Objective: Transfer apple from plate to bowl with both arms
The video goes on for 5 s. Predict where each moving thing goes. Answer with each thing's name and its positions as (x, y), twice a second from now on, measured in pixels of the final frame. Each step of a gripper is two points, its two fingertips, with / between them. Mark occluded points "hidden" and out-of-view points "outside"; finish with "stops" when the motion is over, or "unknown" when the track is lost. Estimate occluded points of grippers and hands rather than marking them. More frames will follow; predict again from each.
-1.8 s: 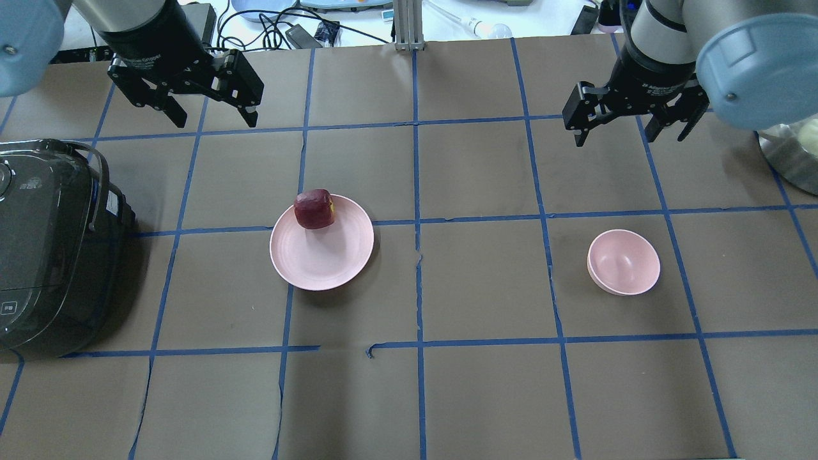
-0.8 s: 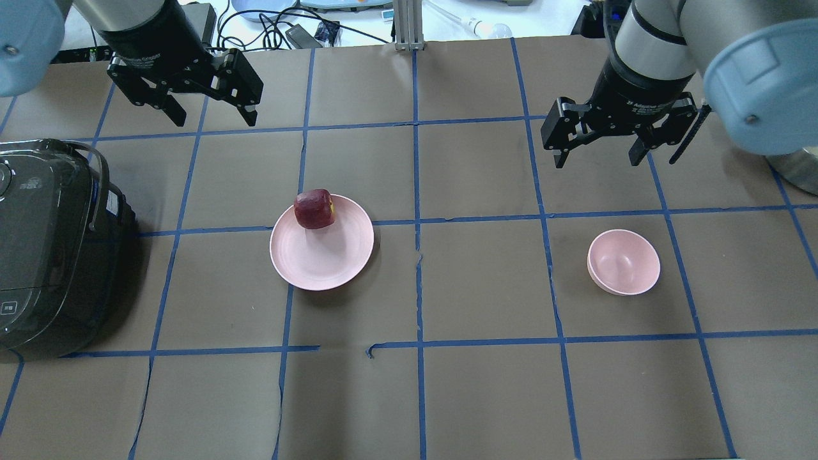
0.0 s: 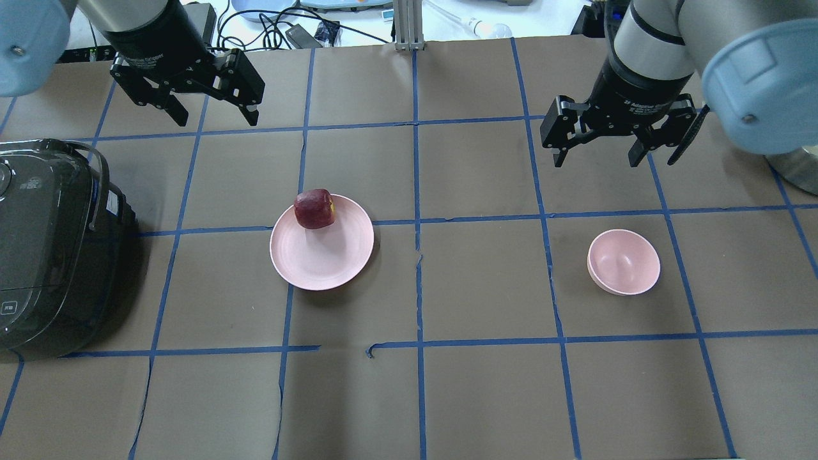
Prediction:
small pink bowl: (624, 262) (624, 262) (624, 262) (624, 262) (624, 262) (624, 262) (624, 262) (620, 259) (611, 251) (602, 243) (531, 228)
robot's left gripper: (188, 122)/(253, 121) (188, 121)/(253, 120) (179, 116)/(245, 114) (182, 118)/(247, 117) (194, 122)/(259, 121) (244, 137)/(300, 135) (277, 183)/(324, 179) (284, 196)/(332, 192) (288, 200)/(333, 197) (294, 211)/(335, 208) (296, 208)/(330, 205)
robot's right gripper: (559, 161)/(628, 161) (559, 163)/(627, 163) (559, 164)/(627, 164) (594, 148)/(661, 152) (665, 155)/(729, 167) (654, 199)/(711, 210) (633, 252)/(685, 257) (628, 259)/(676, 263) (644, 266)/(654, 266) (638, 251)/(640, 251) (559, 239)/(561, 239)

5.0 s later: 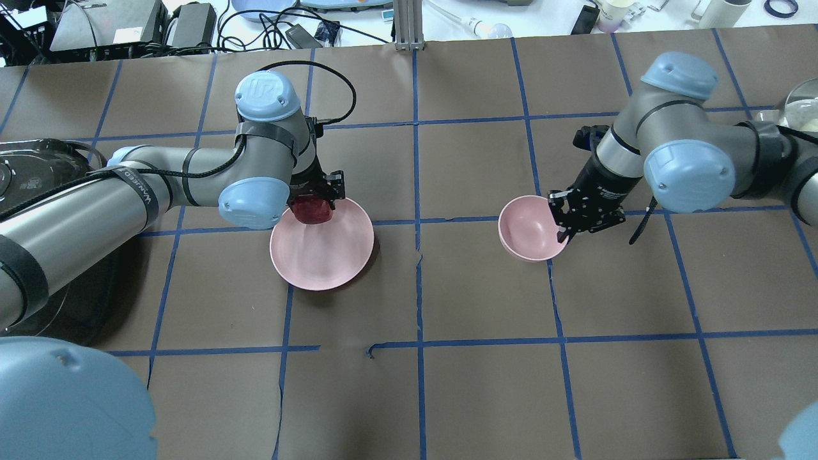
red apple: (311, 204) (294, 193) (317, 191) (344, 189) (372, 188) (439, 215) hidden hidden hidden hidden (492, 264)
small pink bowl: (533, 227) (487, 239) (485, 245) (487, 251) (490, 257) stops
robot's left gripper: (297, 209)/(331, 206) (279, 195)/(315, 193) (276, 188)/(313, 188) (296, 185)/(335, 183) (345, 187)/(384, 183) (429, 210)/(469, 203) (458, 242)/(496, 238) (474, 253)/(511, 249) (471, 259)/(507, 256) (467, 252)/(515, 247) (421, 227)/(473, 222)
robot's right gripper: (562, 238)/(564, 239) (511, 249)/(513, 250) (515, 265)/(517, 266) (511, 261)/(533, 265) (554, 199)/(609, 209) (609, 152)/(672, 164) (618, 138)/(680, 149) (620, 136)/(684, 147) (621, 135)/(684, 147) (630, 136)/(696, 146) (624, 132)/(690, 141)

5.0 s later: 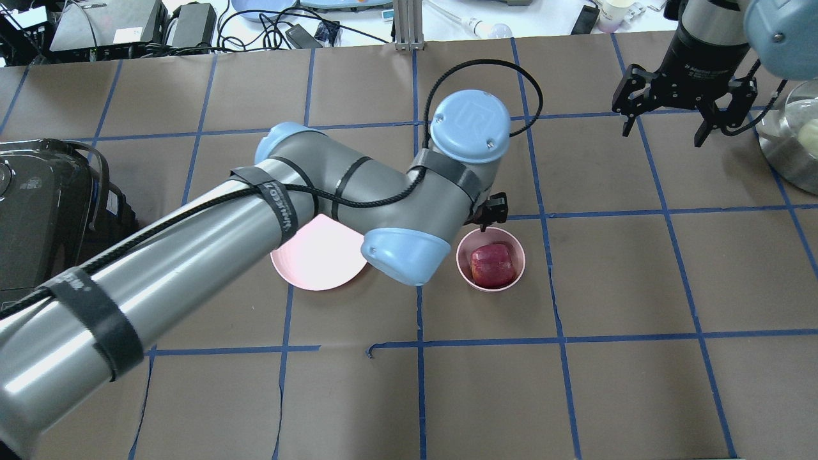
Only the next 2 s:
robot's left gripper: (425, 229)/(477, 224) (313, 179)/(370, 176) (201, 148)/(264, 144) (175, 127)/(243, 121) (173, 136)/(241, 132)
robot's right gripper: (626, 132)/(692, 142) (585, 133)/(651, 140) (556, 148)/(625, 153) (549, 153)/(619, 157) (563, 152)/(635, 153)

